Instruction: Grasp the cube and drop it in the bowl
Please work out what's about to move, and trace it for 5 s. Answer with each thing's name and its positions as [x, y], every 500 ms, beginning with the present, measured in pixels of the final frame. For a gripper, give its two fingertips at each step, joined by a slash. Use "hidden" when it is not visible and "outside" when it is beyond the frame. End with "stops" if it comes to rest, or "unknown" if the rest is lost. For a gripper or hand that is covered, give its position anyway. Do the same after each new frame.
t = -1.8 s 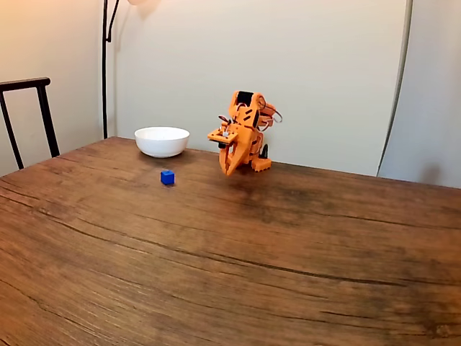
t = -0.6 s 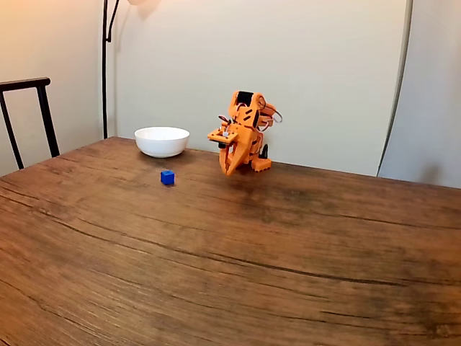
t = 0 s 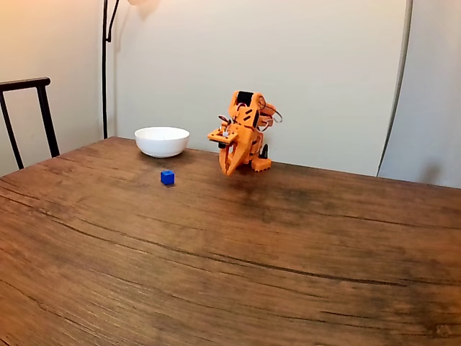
gripper: [224, 169]/[224, 169] [224, 169]/[224, 169] [224, 169]/[224, 169] [224, 169]/[223, 169] [220, 165]/[220, 165] [205, 134]/[205, 134] [195, 100]/[195, 100] [189, 76]/[188, 76] [162, 81]/[162, 82] [159, 104]/[151, 102] [167, 131]/[148, 125]

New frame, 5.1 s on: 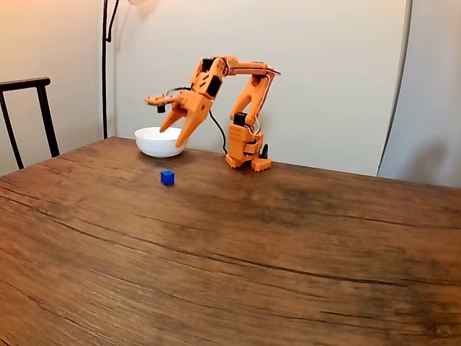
gripper: [167, 137]/[148, 130] [167, 155]/[147, 145] [168, 162]/[148, 152] [168, 163]/[148, 153] [160, 184]/[140, 172] [163, 187]/[146, 177] [162, 189]/[153, 184] [160, 191]/[154, 187] [160, 191]/[155, 187] [169, 194]/[158, 187] [172, 192]/[162, 185]

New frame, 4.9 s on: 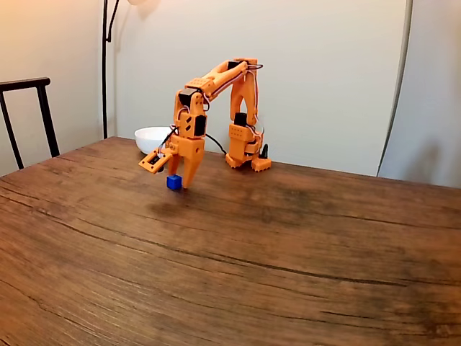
blue cube: [174, 182] [173, 182] [175, 183] [173, 181] [171, 151] [173, 116] [181, 111] [171, 114] hidden hidden hidden
gripper: [172, 192]/[162, 185] [168, 192]/[158, 185] [168, 191]/[163, 188] [167, 191]/[162, 188] [159, 163]/[155, 161] [162, 117]/[161, 116] [169, 108]/[170, 108] [157, 107]/[161, 108] [154, 102]/[158, 104] [153, 115]/[157, 117] [150, 116]/[161, 119]

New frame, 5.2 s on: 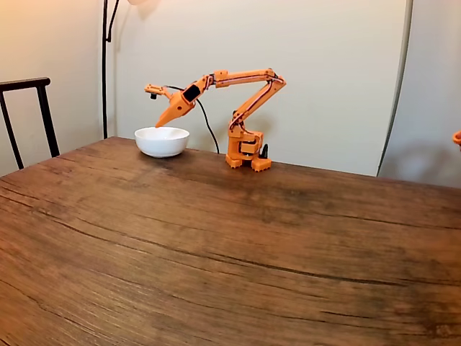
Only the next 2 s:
gripper: [146, 113]/[155, 116] [145, 107]/[146, 108] [176, 91]/[176, 91] [211, 97]/[211, 97] [227, 121]/[227, 121]

